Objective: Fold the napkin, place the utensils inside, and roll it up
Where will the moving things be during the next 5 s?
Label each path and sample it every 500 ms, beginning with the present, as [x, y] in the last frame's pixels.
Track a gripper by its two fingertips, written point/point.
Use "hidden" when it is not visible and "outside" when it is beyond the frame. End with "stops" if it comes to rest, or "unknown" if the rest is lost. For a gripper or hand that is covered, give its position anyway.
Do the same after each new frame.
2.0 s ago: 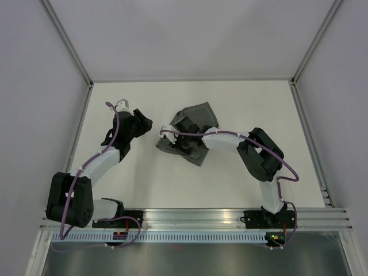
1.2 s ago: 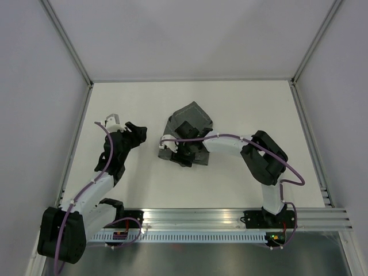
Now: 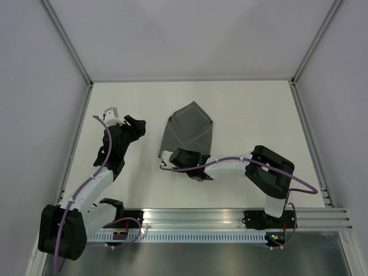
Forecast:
dark grey cloth napkin: [187, 136] [187, 136] [187, 136] [187, 135] [187, 135] [189, 135] [191, 138] [193, 140] stops
robot's left gripper: [135, 125]/[144, 121] [136, 125]/[145, 121] [136, 125]/[145, 120] [138, 123]/[147, 120] [148, 117]/[158, 120] [163, 120]/[173, 129] [174, 135]/[182, 146] [185, 148]/[189, 160] [188, 151]/[192, 163] [190, 155]/[193, 167] [189, 158]/[190, 167]
robot's right gripper: [190, 162]/[192, 153] [190, 162]/[191, 155] [190, 159]/[191, 156] [191, 158]/[191, 156] [191, 157]/[191, 156] [192, 158]/[192, 157] [194, 163]/[194, 162] [195, 164]/[195, 163] stops

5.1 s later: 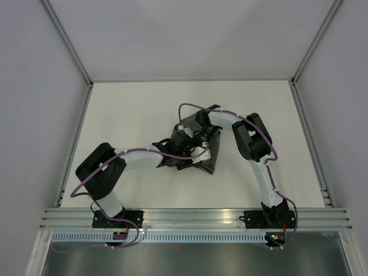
dark grey cloth napkin: [195, 141] [193, 141] [190, 141] [189, 142] [187, 142] [187, 142] [186, 142] [186, 141] [189, 138] [187, 137] [191, 137]
robot's left gripper: [189, 161]/[190, 166] [192, 165]/[192, 165] [194, 164]/[194, 164] [194, 166]/[194, 166] [193, 165]/[193, 165] [192, 166]/[192, 166] [192, 166]/[192, 166] [191, 164]/[191, 165] [190, 159]/[192, 160] [183, 150]/[186, 151] [179, 131]/[184, 134]
robot's right gripper: [196, 166]/[196, 165] [199, 163]/[199, 163] [205, 143]/[208, 140] [220, 133]/[223, 128] [209, 160]/[210, 152] [200, 168]/[200, 158] [197, 166]/[197, 156] [196, 164]/[196, 161] [197, 160]/[197, 158] [195, 157]/[195, 155] [197, 157]/[197, 156]

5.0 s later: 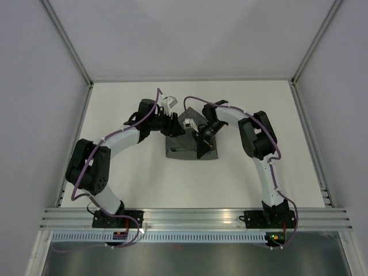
dark grey cloth napkin: [191, 137] [195, 139] [198, 141] [199, 141] [199, 141] [200, 141] [201, 141] [201, 144] [201, 147] [200, 148] [199, 150]
robot's left gripper: [180, 130]/[185, 132] [178, 131]/[184, 137] [188, 143]/[191, 154] [192, 149]/[193, 161] [193, 154]/[193, 165] [197, 156]/[197, 162] [199, 160]/[199, 161] [202, 164]/[202, 166] [202, 167]/[202, 168] [202, 170]/[202, 171] [202, 171]/[202, 171]
robot's right gripper: [198, 158]/[198, 157] [199, 161]/[199, 160] [200, 161]/[200, 161] [200, 161]/[201, 161] [200, 161]/[201, 161] [201, 161]/[201, 161] [202, 160]/[203, 160] [211, 136]/[213, 134] [228, 124]/[232, 121] [220, 159]/[222, 150] [208, 175]/[208, 166]

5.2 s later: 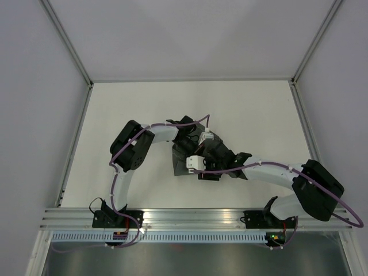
robot's left gripper: [202, 171]/[202, 172] [202, 171]/[202, 171] [198, 166]/[198, 167] [189, 150]/[191, 151] [161, 113]/[175, 119] [158, 114]/[176, 124] [182, 137]/[192, 154] [196, 148]/[198, 166] [198, 156]/[198, 169] [198, 159]/[198, 164] [201, 162]/[201, 163]
robot's right gripper: [205, 176]/[205, 166] [205, 172]/[205, 167] [203, 170]/[203, 167] [204, 169]/[204, 166] [205, 167]/[205, 164] [203, 165]/[203, 163] [202, 164]/[203, 163] [202, 164]/[203, 163] [203, 164]/[203, 163] stops

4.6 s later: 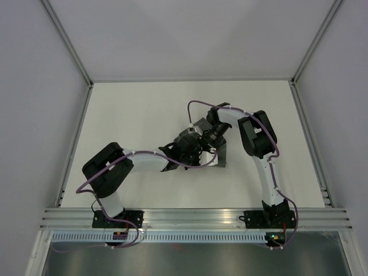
dark grey cloth napkin: [201, 146] [202, 147] [203, 148] [204, 151] [204, 155] [204, 156] [204, 156] [204, 155] [204, 154] [204, 152] [207, 151]
robot's left gripper: [199, 161]/[199, 162] [201, 162]/[202, 163] [202, 165]/[202, 166] [205, 168]/[205, 169] [207, 172]/[207, 172] [207, 172]/[207, 173] [207, 172]/[207, 173] [206, 172]/[206, 172] [203, 168]/[205, 170] [198, 154]/[201, 156] [178, 127]/[185, 129]
robot's right gripper: [204, 164]/[204, 163] [206, 159]/[207, 158] [220, 132]/[223, 129] [227, 145]/[230, 140] [220, 163]/[221, 155] [213, 175]/[213, 166] [211, 175]/[211, 165] [210, 174]/[210, 166] [209, 171]/[208, 167] [209, 170]/[208, 167] [211, 167]/[211, 164]

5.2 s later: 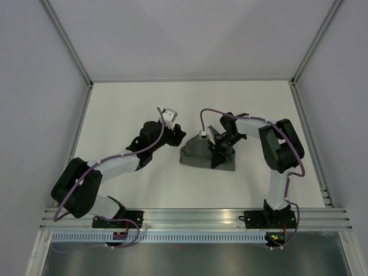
dark grey cloth napkin: [208, 151] [213, 154] [214, 155] [214, 155] [215, 155] [215, 155] [216, 157] [215, 158] [215, 158] [214, 157] [212, 154]
robot's left gripper: [178, 128]/[186, 133] [195, 142]/[201, 154] [209, 161]/[209, 176] [212, 165]/[213, 172] [215, 166]/[215, 167] [214, 168]/[214, 169] [217, 168]/[217, 169] [216, 168]/[217, 169] [216, 168]/[217, 168] [215, 166]/[216, 167] [207, 157]/[211, 159]
robot's right gripper: [212, 166]/[212, 164] [215, 169]/[215, 168] [215, 169]/[215, 168] [216, 169]/[216, 168] [218, 167]/[218, 165] [230, 142]/[232, 138] [238, 154]/[242, 147] [224, 172]/[225, 163] [219, 172]/[220, 163] [219, 169]/[219, 165] [217, 166]/[218, 163]

